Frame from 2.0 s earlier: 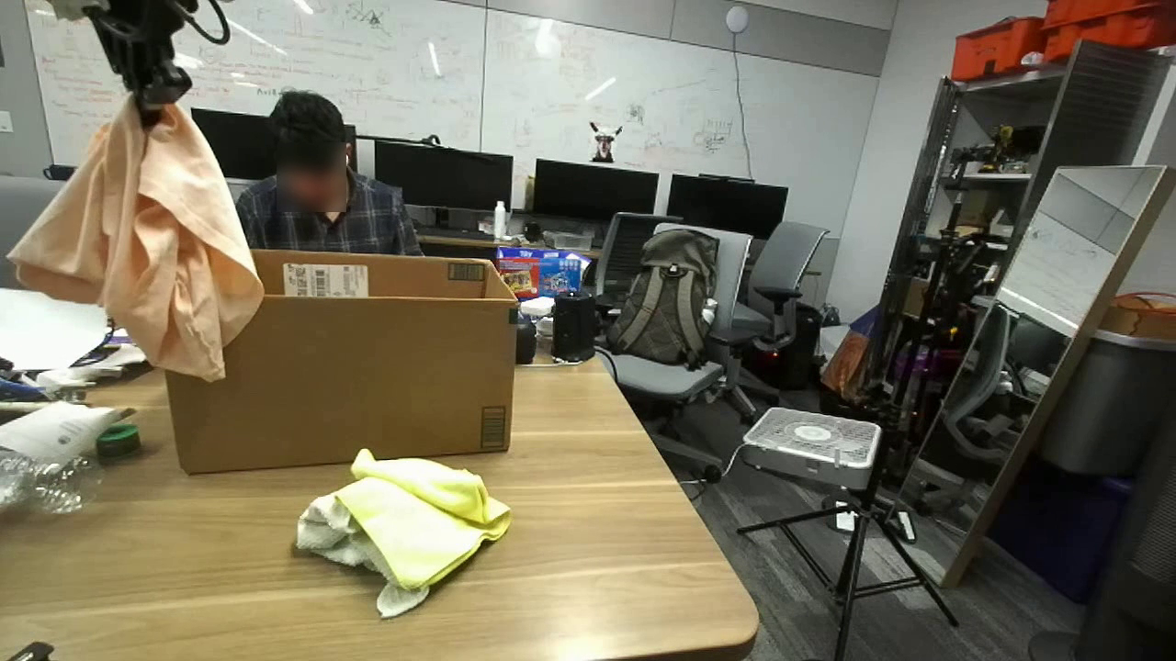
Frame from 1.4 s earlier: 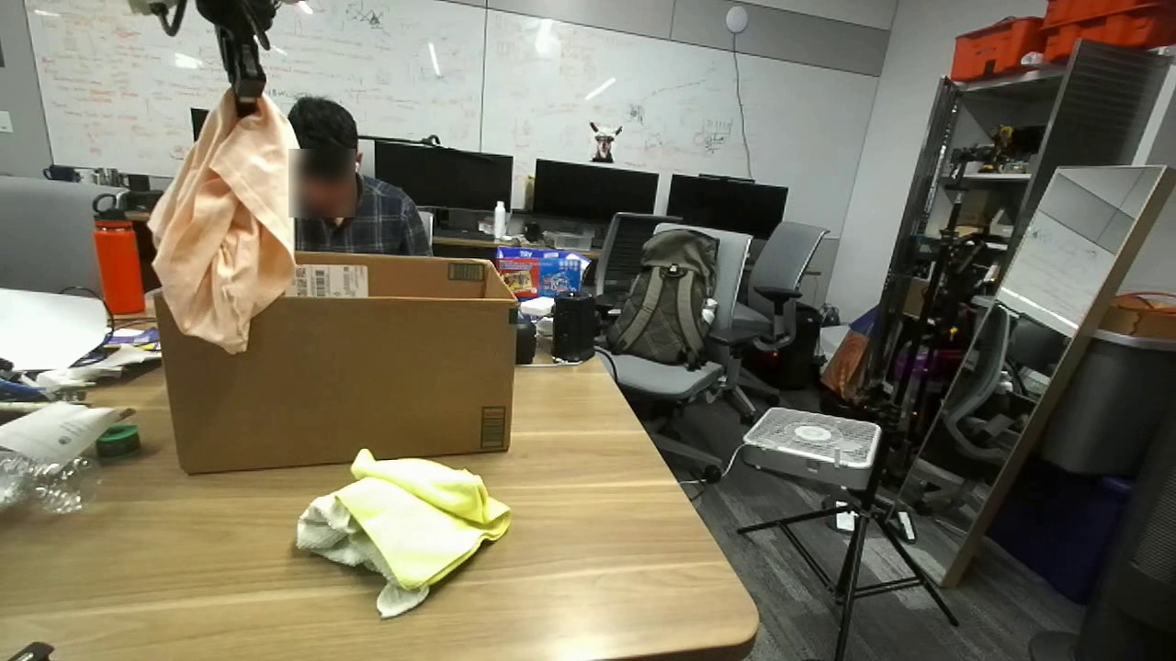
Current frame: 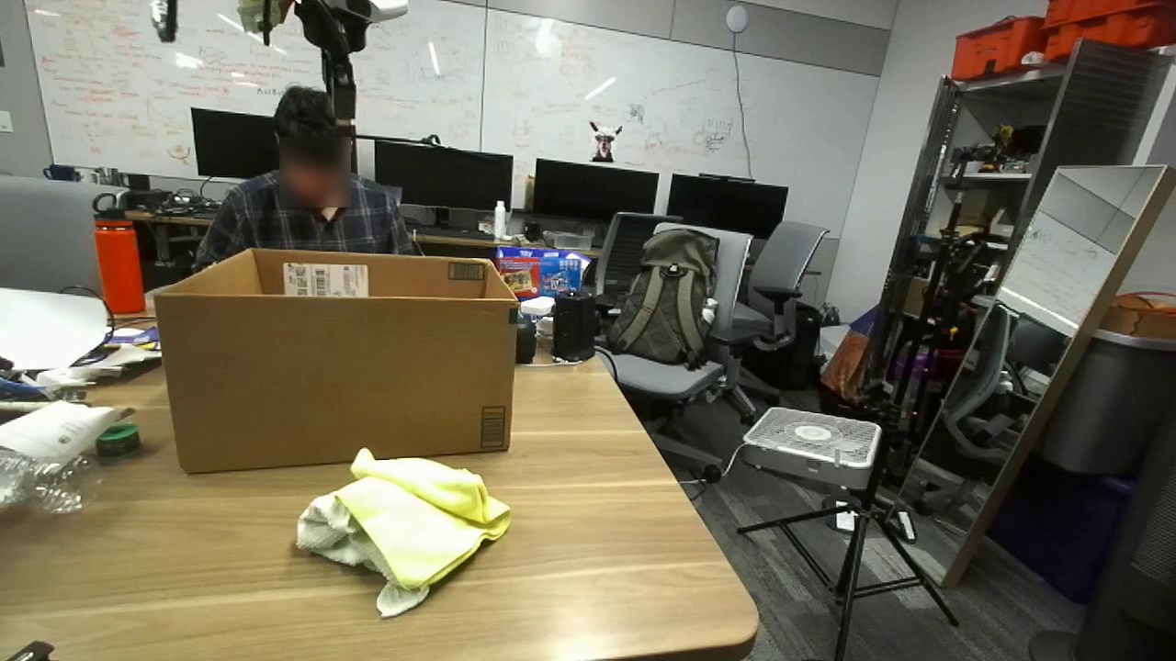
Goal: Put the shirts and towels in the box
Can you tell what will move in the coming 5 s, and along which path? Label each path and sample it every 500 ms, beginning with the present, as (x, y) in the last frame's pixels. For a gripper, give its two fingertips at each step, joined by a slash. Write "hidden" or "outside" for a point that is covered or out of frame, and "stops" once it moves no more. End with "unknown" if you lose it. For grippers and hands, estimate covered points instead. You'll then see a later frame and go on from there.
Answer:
gripper: (343, 140)/(337, 125) (341, 180)/(313, 160) (356, 224)/(311, 208) (364, 296)/(310, 278) (363, 372)/(311, 348) (382, 409)/(334, 383) (394, 425)/(348, 398) (382, 450)/(339, 422) (384, 484)/(342, 454) (362, 507)/(324, 474) (394, 495)/(352, 465)

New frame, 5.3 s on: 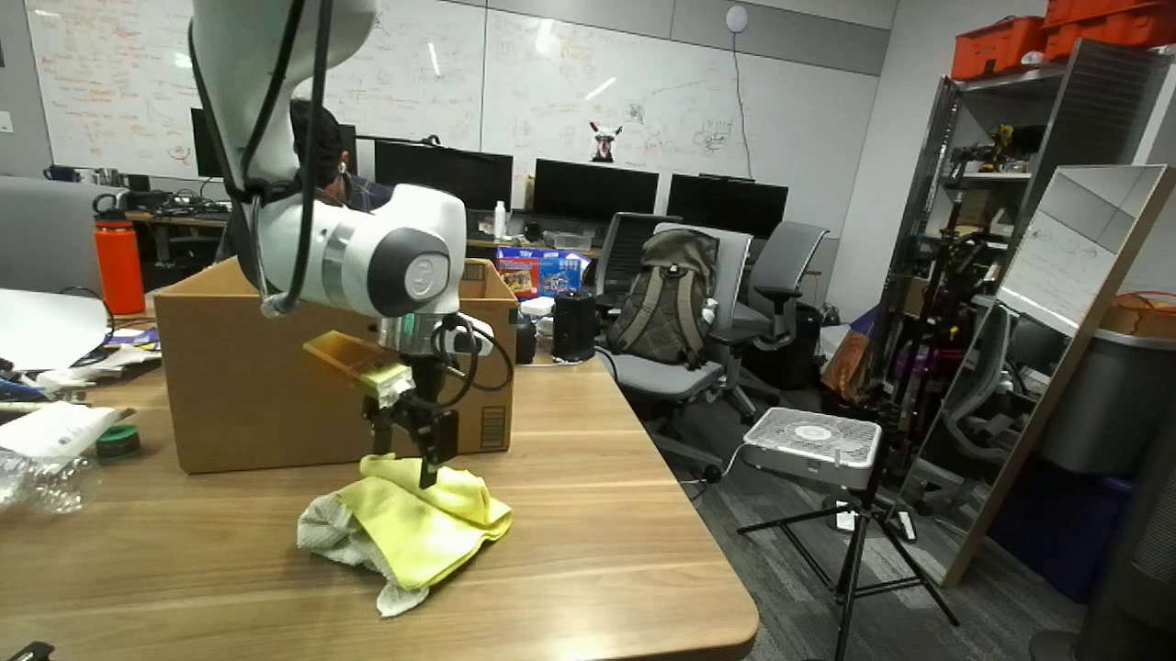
yellow cloth: (424, 520) (424, 524) (424, 529) (425, 518) (426, 506) (426, 493) (417, 420) (386, 333) (355, 244) (317, 193) (221, 151)
white towel: (373, 543) (373, 547) (373, 551) (374, 542) (376, 533) (377, 523) (390, 483) (377, 419) (347, 343) (318, 295) (215, 263)
gripper: (426, 485)/(382, 457) (432, 496)/(385, 470) (415, 510)/(368, 484) (420, 504)/(379, 481) (413, 498)/(397, 489) (417, 467)/(408, 461) (414, 387)/(407, 381) (390, 302)/(383, 295) (356, 213)/(349, 205) (320, 164)/(312, 155) (248, 121)/(240, 113)

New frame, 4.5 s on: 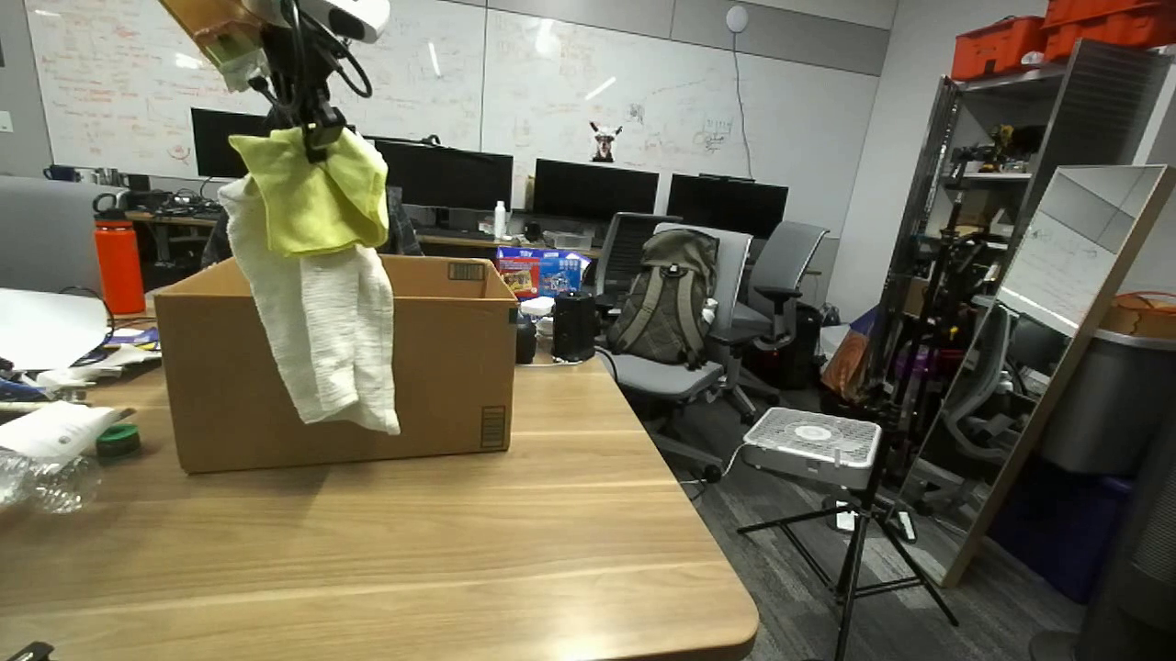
yellow cloth: (314, 189) (214, 148) (101, 106) (55, 90) (105, 112) (182, 90) (229, 76) (274, 63) (311, 68) hidden hidden
white towel: (316, 292) (208, 261) (88, 228) (41, 224) (99, 222) (163, 193) (221, 181) (279, 170) (322, 176) hidden hidden
gripper: (316, 161)/(309, 153) (241, 119)/(232, 110) (111, 75)/(102, 66) (46, 56)/(38, 49) (125, 89)/(120, 83) (207, 71)/(205, 66) (265, 47)/(264, 43) (308, 31)/(308, 26) (317, 34)/(315, 24) (311, 42)/(297, 28) (302, 45)/(267, 30)

